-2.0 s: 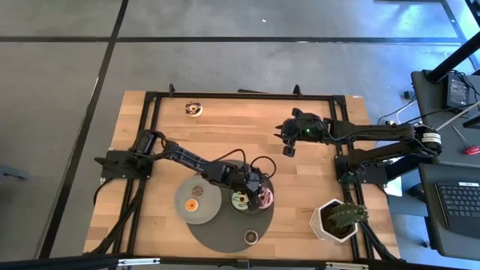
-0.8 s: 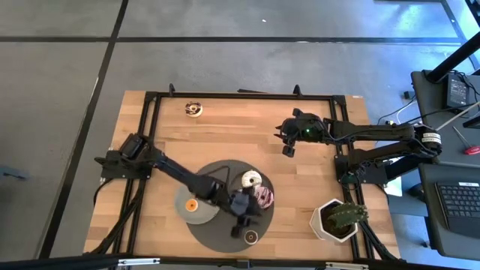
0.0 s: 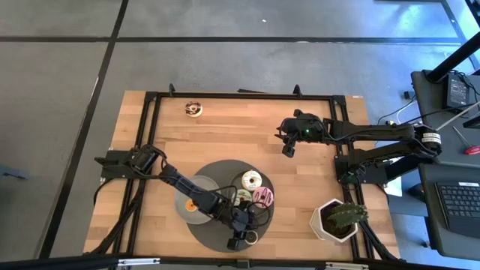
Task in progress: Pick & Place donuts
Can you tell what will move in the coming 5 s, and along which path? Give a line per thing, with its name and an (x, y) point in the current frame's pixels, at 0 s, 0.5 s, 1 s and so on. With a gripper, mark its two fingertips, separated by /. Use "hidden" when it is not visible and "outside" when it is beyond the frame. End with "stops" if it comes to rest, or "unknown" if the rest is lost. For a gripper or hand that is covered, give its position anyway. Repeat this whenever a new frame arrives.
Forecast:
small chocolate donut: (251, 237) (251, 237) (251, 237) (232, 224) (215, 211) (204, 202) stops
robot's left gripper: (255, 230)/(253, 237) (254, 229)/(252, 235) (251, 233)/(251, 234) (232, 221)/(232, 221) (211, 202)/(211, 202) (205, 198)/(205, 198) (204, 197)/(205, 200) (208, 193)/(209, 199) (220, 162)/(223, 168) (222, 158)/(224, 164) (222, 158)/(224, 164)
robot's right gripper: (275, 135)/(277, 129) (276, 136)/(278, 130) (276, 136)/(278, 130) (276, 136)/(278, 130) (276, 135)/(278, 129) (275, 134)/(277, 128) (275, 134)/(277, 128) (278, 133)/(280, 128) (304, 114)/(309, 111) (311, 118)/(316, 116) (311, 121)/(316, 119)

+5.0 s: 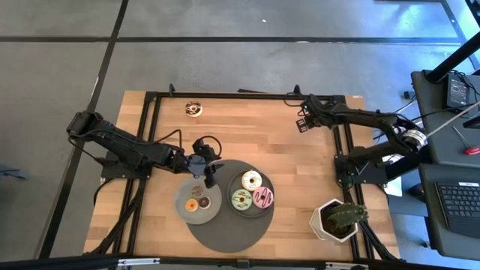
robot's left gripper: (222, 158)/(224, 164) (221, 159)/(224, 164) (221, 159)/(224, 164) (221, 159)/(224, 164) (221, 159)/(224, 164) (221, 159)/(224, 164) (221, 159)/(224, 164) (220, 161)/(222, 167) (205, 169)/(208, 174) stops
robot's right gripper: (311, 121)/(316, 119) (310, 124)/(314, 123) (313, 122)/(314, 122) (312, 123)/(313, 123) (311, 124)/(315, 123) (314, 123)/(315, 122) (315, 123)/(315, 123) (299, 122)/(299, 122) (256, 126)/(256, 126) (232, 155)/(232, 155) (223, 172)/(223, 172)

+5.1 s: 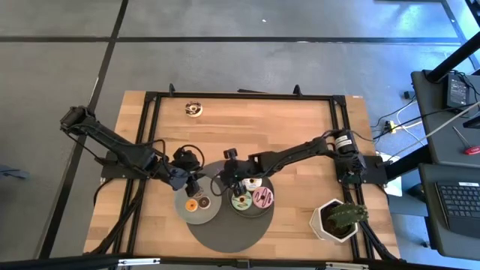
small purple donut: hidden hidden hidden hidden (225, 178) (225, 178) (225, 178) (225, 177) (226, 176) (210, 188) (201, 197)
robot's left gripper: (203, 169)/(205, 174) (203, 168)/(205, 173) (203, 167)/(206, 173) (207, 164)/(210, 170) (227, 177)/(227, 184) (227, 170)/(229, 175) (224, 171)/(225, 177) (224, 173)/(225, 175) (226, 173)/(226, 173) (207, 186)/(207, 186) (198, 194)/(198, 194)
robot's right gripper: (223, 173)/(223, 173) (226, 175)/(226, 175) (227, 177)/(227, 176) (233, 177)/(232, 173) (255, 164)/(255, 159) (264, 162)/(264, 158) (263, 162)/(264, 158) (264, 160)/(264, 155) stops

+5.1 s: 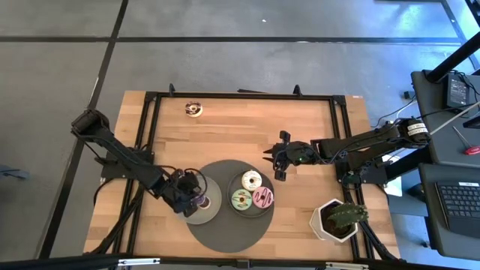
large chocolate drizzled donut: (193, 110) (193, 110) (193, 110) (193, 110) (193, 110) hidden hidden hidden (195, 110) (219, 124) (244, 161)
robot's left gripper: (198, 195)/(198, 195) (196, 195)/(196, 195) (196, 194)/(197, 196) (198, 187)/(200, 192) (198, 131)/(202, 134) (191, 109)/(196, 110) (197, 112)/(201, 114) (196, 112)/(200, 113) (198, 112)/(198, 112) (218, 122)/(218, 122) (240, 165)/(240, 165)
robot's right gripper: (263, 157)/(264, 153) (263, 157)/(264, 153) (263, 157)/(264, 153) (263, 157)/(264, 153) (263, 157)/(264, 153) (263, 153)/(264, 148) (263, 150)/(264, 145) (263, 150)/(264, 145) (263, 150)/(264, 145) (264, 147)/(265, 142) (267, 140)/(269, 136)

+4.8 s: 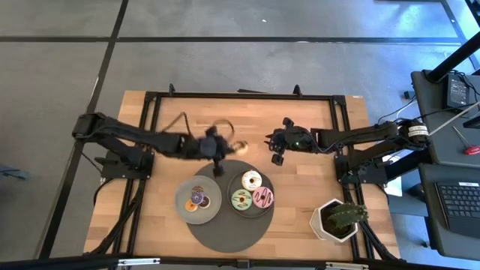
large chocolate drizzled donut: (239, 148) (252, 181) (252, 188) (252, 191) stops
robot's left gripper: (233, 150)/(233, 150) (248, 185)/(248, 185) (248, 193)/(248, 193) (247, 195)/(247, 195) (246, 197)/(246, 199) (243, 186)/(243, 189) (213, 151)/(214, 154) (199, 134)/(200, 136) (192, 133)/(192, 135) (186, 132)/(187, 134) (185, 131)/(186, 133)
robot's right gripper: (265, 142)/(266, 137) (272, 141)/(273, 137) (272, 141)/(273, 137) (272, 141)/(273, 137) (272, 141)/(273, 137) (272, 143)/(274, 139) (286, 152)/(286, 147) (297, 155)/(297, 150) (302, 154)/(302, 150) (302, 154)/(302, 150) (303, 149)/(303, 145)

